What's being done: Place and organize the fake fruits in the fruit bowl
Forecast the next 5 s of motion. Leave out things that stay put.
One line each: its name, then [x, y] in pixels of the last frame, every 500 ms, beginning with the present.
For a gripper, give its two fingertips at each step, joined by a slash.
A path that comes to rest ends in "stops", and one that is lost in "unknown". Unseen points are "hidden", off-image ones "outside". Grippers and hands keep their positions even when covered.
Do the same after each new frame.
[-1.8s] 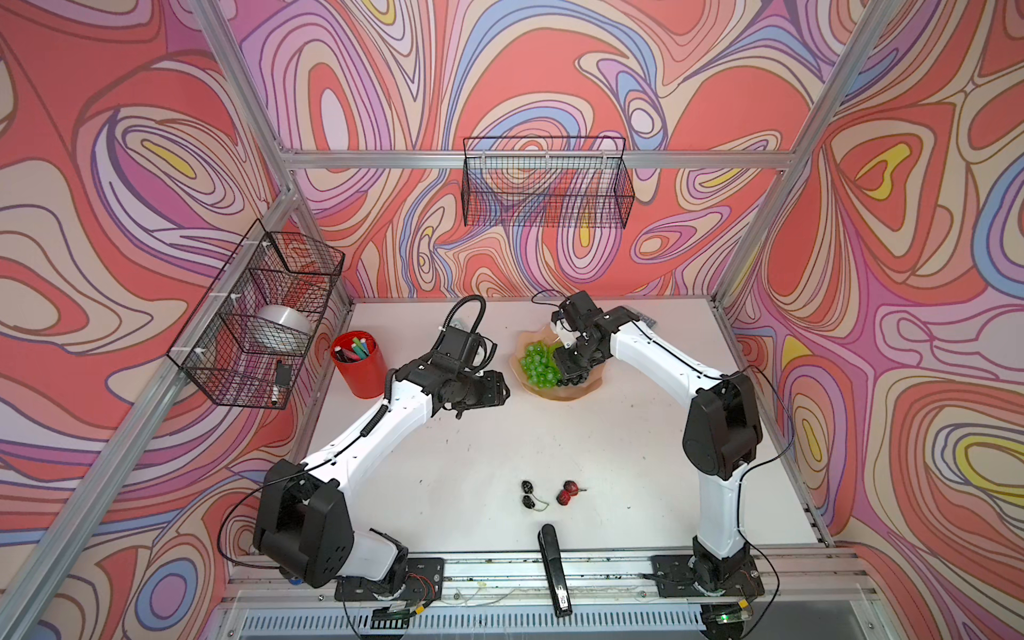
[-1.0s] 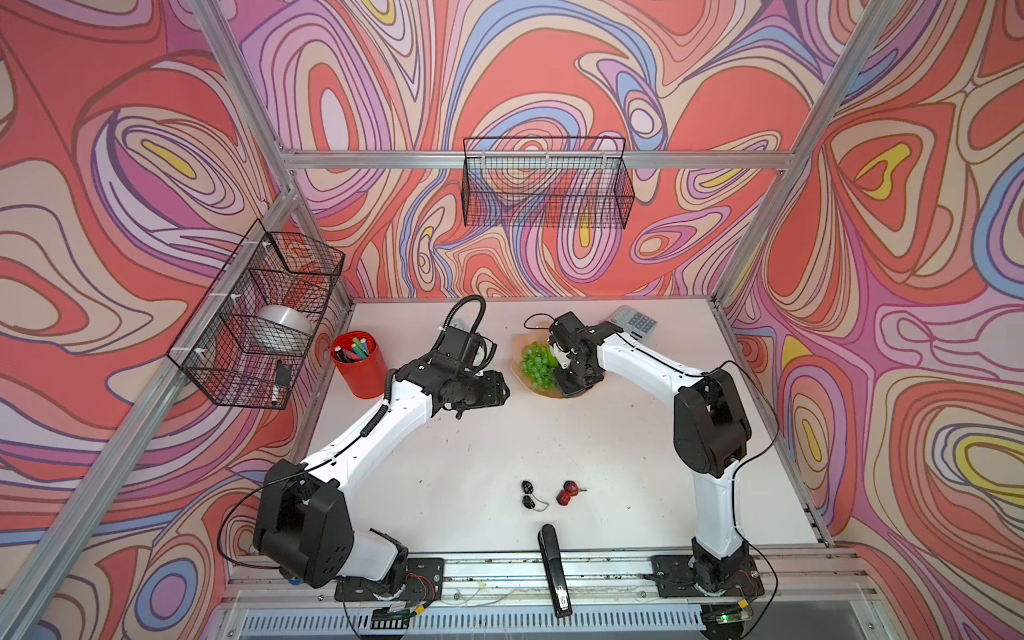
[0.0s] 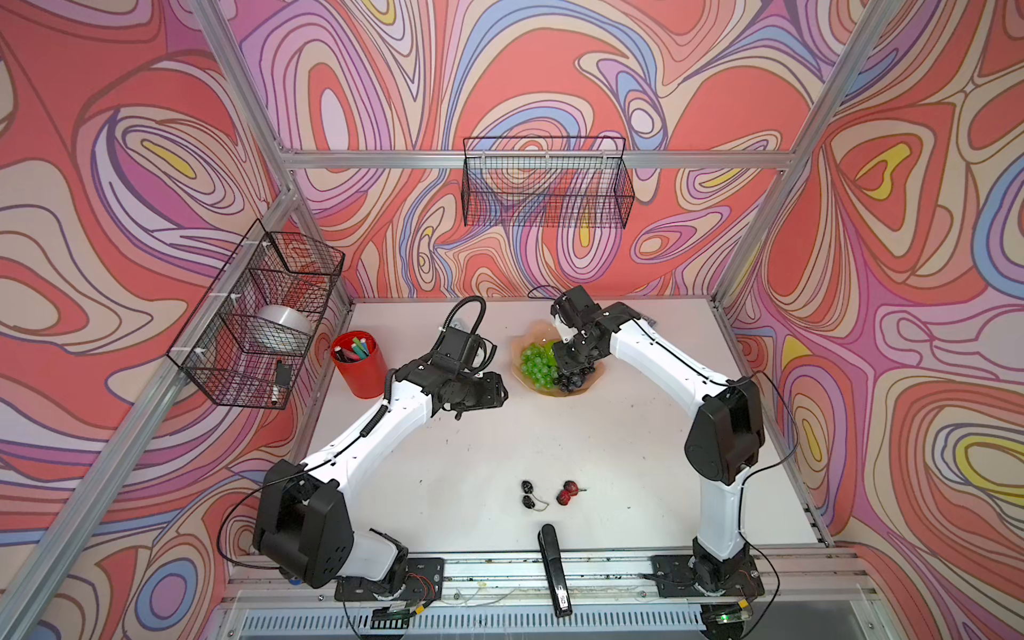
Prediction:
robot's left gripper: [488, 398]/[507, 396] [486, 404]/[505, 402] [490, 422]/[512, 421] [504, 485]/[531, 487] [538, 488]/[563, 493] [538, 495]/[559, 503] [537, 503]/[557, 512] [535, 499]/[555, 510] [508, 501]/[537, 512] [503, 517]/[525, 523] [507, 521]/[517, 524]
robot's right gripper: [565, 363]/[569, 361] [570, 375]/[572, 374] [567, 351]/[571, 350] [584, 388]/[595, 387] [591, 396]/[602, 396] [602, 391]/[612, 392] [604, 392]/[614, 393] [606, 394]/[617, 395] [603, 389]/[613, 390] stops

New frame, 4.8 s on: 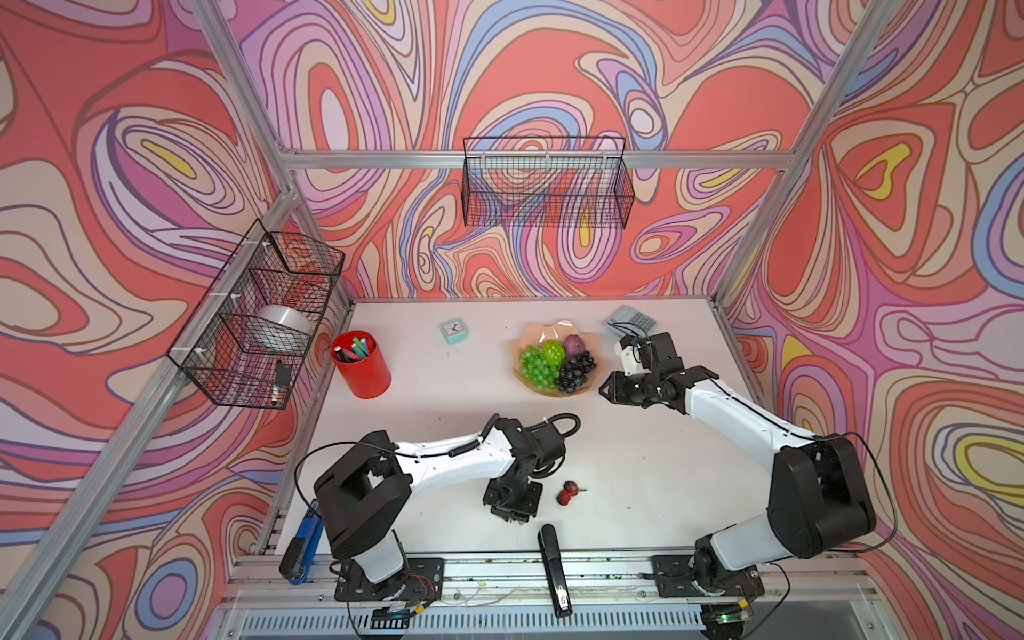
dark cherry pair: hidden hidden hidden [536, 375] [543, 330] [539, 330] [539, 337] stops
robot's left gripper: [509, 520]/[522, 523] [509, 521]/[511, 522] [512, 488]/[512, 488] [528, 380]/[528, 380] [541, 334]/[541, 334] [539, 343]/[539, 343] [538, 346]/[539, 346] [535, 347]/[542, 345] [523, 339]/[539, 336] [499, 376]/[518, 372] [496, 390]/[516, 386]
robot's right gripper: [600, 391]/[609, 392] [599, 389]/[607, 390] [599, 389]/[607, 390] [594, 376]/[602, 377] [594, 377]/[601, 378] [593, 379]/[601, 380] [594, 379]/[601, 380] [594, 378]/[601, 380] [584, 386]/[597, 386] [581, 454]/[600, 454] [572, 486]/[590, 488]

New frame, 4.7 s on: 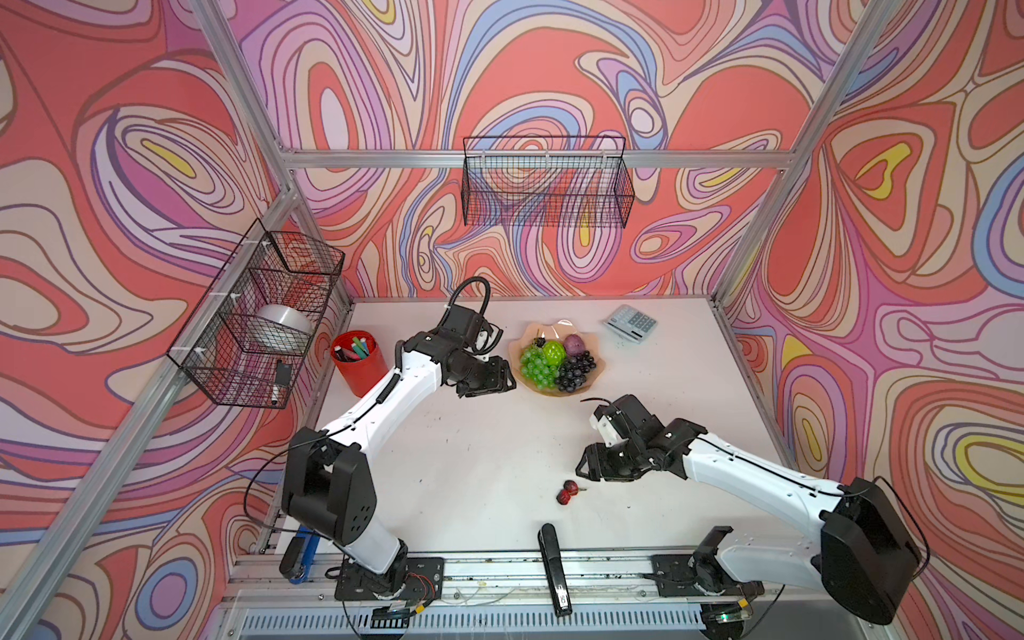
red cherry pair: [568, 491] [568, 491] [566, 498] [566, 497] [556, 440] [552, 351] [557, 325] [558, 331] stops
robot's left gripper: [495, 389]/[515, 386] [495, 390]/[515, 386] [495, 390]/[515, 387] [493, 392]/[513, 389] [486, 392]/[507, 389] [477, 388]/[499, 385] [475, 391]/[497, 388] [477, 395]/[500, 392] [479, 392]/[502, 389] [473, 391]/[501, 387] [426, 384]/[469, 380]
robot's right gripper: [578, 473]/[597, 474] [572, 488]/[587, 490] [574, 489]/[580, 490] [574, 487]/[575, 487] [564, 441]/[565, 441] [564, 329]/[564, 329] [563, 318]/[564, 318] [565, 324]/[565, 324] [563, 327]/[564, 327] [566, 325]/[579, 325] [597, 334]/[636, 328]

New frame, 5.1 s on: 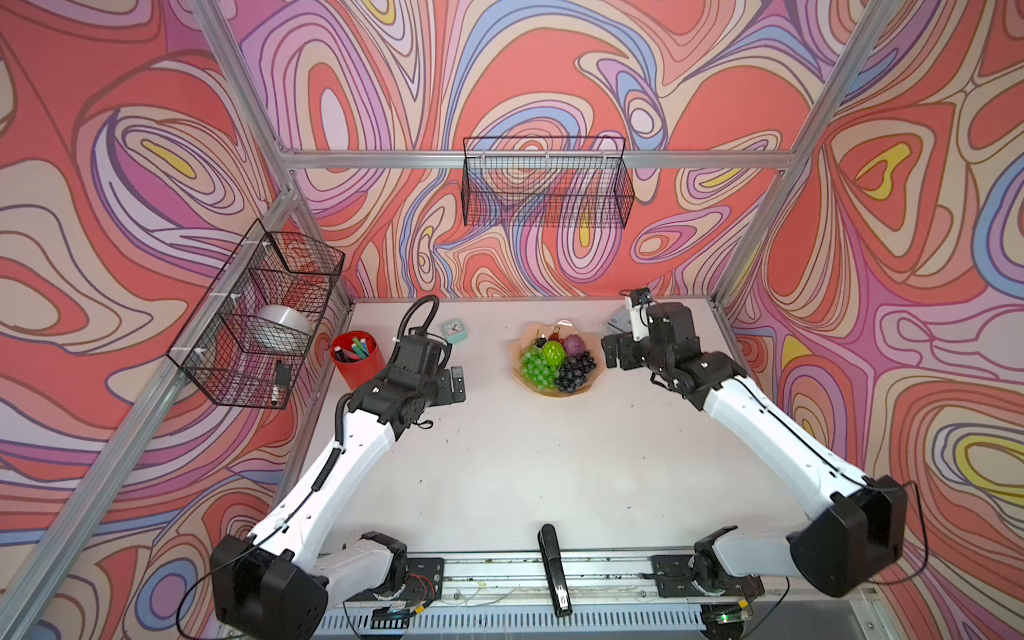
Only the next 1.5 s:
robot's left gripper: [415, 385]/[458, 380] [387, 407]/[429, 404] [388, 395]/[426, 392] [389, 390]/[427, 387]
robot's right gripper: [603, 342]/[644, 334] [640, 372]/[681, 369] stops

